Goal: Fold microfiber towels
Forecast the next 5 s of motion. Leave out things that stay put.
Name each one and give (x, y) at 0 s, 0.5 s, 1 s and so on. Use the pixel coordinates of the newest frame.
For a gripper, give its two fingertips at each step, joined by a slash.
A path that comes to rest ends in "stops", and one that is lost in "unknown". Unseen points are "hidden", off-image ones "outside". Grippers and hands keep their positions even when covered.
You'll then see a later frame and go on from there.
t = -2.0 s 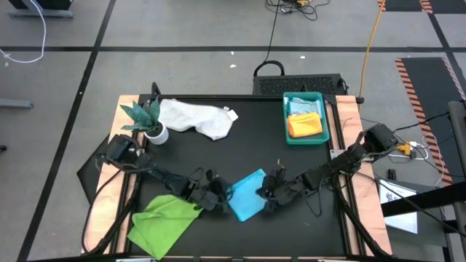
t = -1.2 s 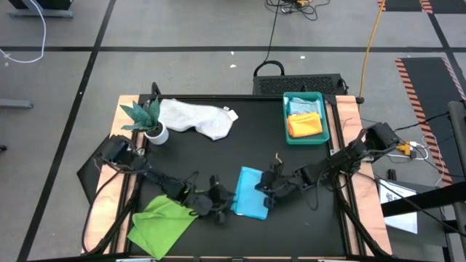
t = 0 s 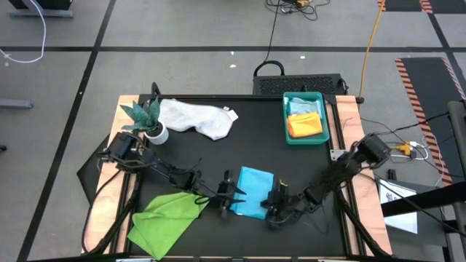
blue microfiber towel: (253, 193) (246, 188) (244, 187) (244, 186) (244, 185) stops
left gripper: (247, 194)/(246, 201) (241, 202)/(239, 210) (232, 203)/(229, 210) (232, 199)/(231, 206) (240, 190)/(241, 197) (237, 184)/(237, 191) (236, 182)/(235, 189) (235, 185)/(234, 193) (237, 185)/(236, 193) stops
right gripper: (261, 203)/(261, 206) (250, 198)/(250, 201) (253, 196)/(254, 201) (258, 194)/(259, 201) (254, 191)/(256, 198) (253, 190)/(256, 197) (253, 191)/(255, 197) (250, 198)/(252, 201) (250, 193)/(252, 196) (249, 190)/(251, 193) (250, 187)/(252, 190)

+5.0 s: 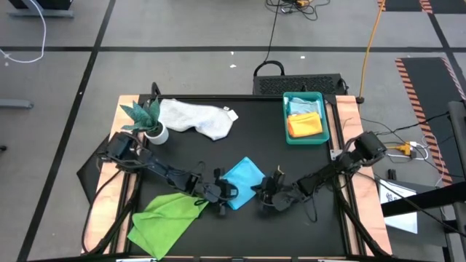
blue microfiber towel: (242, 183) (244, 180) (247, 186) (248, 185) (250, 184) (250, 184) (250, 184) (250, 184) (251, 190) stops
left gripper: (237, 188)/(237, 196) (238, 186)/(238, 193) (235, 190)/(234, 198) (231, 186)/(230, 194) (229, 182)/(228, 190) (232, 182)/(233, 189) (236, 181)/(237, 187) (236, 176)/(236, 180) (236, 182)/(236, 189) (236, 180)/(236, 187) (235, 191)/(235, 197)
right gripper: (250, 187)/(252, 190) (259, 183)/(261, 186) (254, 197)/(256, 199) (258, 187)/(260, 189) (261, 178)/(264, 181) (265, 177)/(267, 180) (269, 176)/(271, 179) (268, 189)/(270, 193) (259, 209)/(262, 214) (253, 216)/(257, 221) (252, 218)/(256, 222)

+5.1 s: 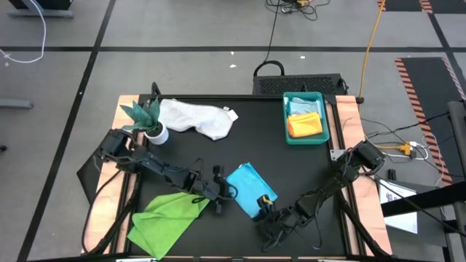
blue microfiber towel: (251, 190) (250, 189) (250, 189) (250, 189) (250, 189) (246, 196) (245, 205) (245, 204) (244, 203) (242, 205) (240, 201)
right gripper: (252, 218)/(256, 223) (245, 213)/(248, 223) (249, 208)/(252, 217) (254, 204)/(256, 211) (259, 200)/(260, 205) (252, 213)/(253, 216) (248, 225)/(251, 229) (245, 222)/(249, 230) (243, 221)/(247, 227) (242, 220)/(245, 224) (240, 211)/(242, 216)

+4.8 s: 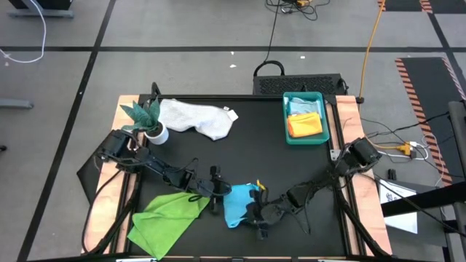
blue microfiber towel: (241, 205) (240, 196) (241, 194) (242, 194) (242, 193) (243, 193) (245, 195) stops
left gripper: (230, 189)/(230, 192) (231, 190)/(231, 193) (232, 195)/(232, 198) (229, 191)/(229, 194) (229, 190)/(229, 194) (230, 188)/(229, 192) (234, 185)/(232, 189) (235, 185)/(233, 189) (235, 184)/(232, 190) (233, 187)/(229, 193) (237, 180)/(230, 187)
right gripper: (240, 217)/(242, 221) (240, 203)/(240, 207) (246, 199)/(246, 203) (250, 197)/(251, 200) (250, 197)/(251, 200) (248, 197)/(249, 200) (242, 198)/(245, 199) (242, 189)/(244, 191) (242, 186)/(244, 188) (243, 176)/(245, 182) (248, 182)/(249, 186)

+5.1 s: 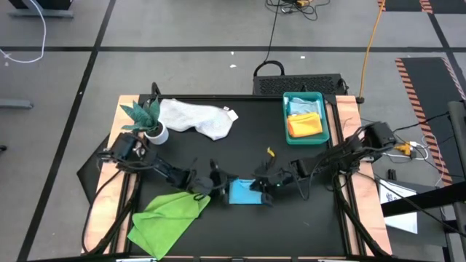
left gripper: (238, 177)/(231, 185) (234, 177)/(231, 185) (241, 180)/(237, 183) (234, 177)/(232, 180) (237, 175)/(234, 179) (233, 178)/(229, 183) (228, 176)/(226, 184) (225, 178)/(222, 186) (222, 178)/(219, 187) stops
right gripper: (249, 186)/(250, 189) (250, 180)/(252, 182) (251, 185)/(253, 187) (253, 182)/(254, 184) (251, 183)/(253, 186) (255, 191)/(256, 194) (253, 184)/(254, 188) (253, 166)/(253, 174) (245, 164)/(245, 175) (241, 168)/(240, 178) (241, 169)/(240, 180)

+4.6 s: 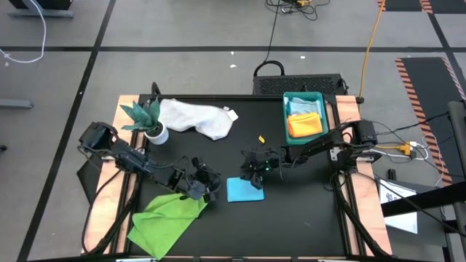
blue microfiber towel: (245, 189) (245, 189) (245, 188) (245, 188) (253, 175) (271, 146) (289, 117) (300, 101) stops
left gripper: (221, 178)/(218, 187) (221, 178)/(218, 187) (221, 178)/(218, 187) (221, 178)/(218, 187) (221, 177)/(218, 186) (221, 175)/(218, 184) (221, 173)/(218, 182) (222, 171)/(219, 180) stops
right gripper: (240, 168)/(240, 178) (241, 170)/(240, 180) (242, 171)/(241, 182) (242, 176)/(242, 182) (249, 168)/(250, 171) (266, 142)/(267, 145) (283, 116)/(284, 118) (292, 101)/(293, 104) (290, 105)/(291, 108) (288, 103)/(289, 107) (293, 95)/(297, 105)

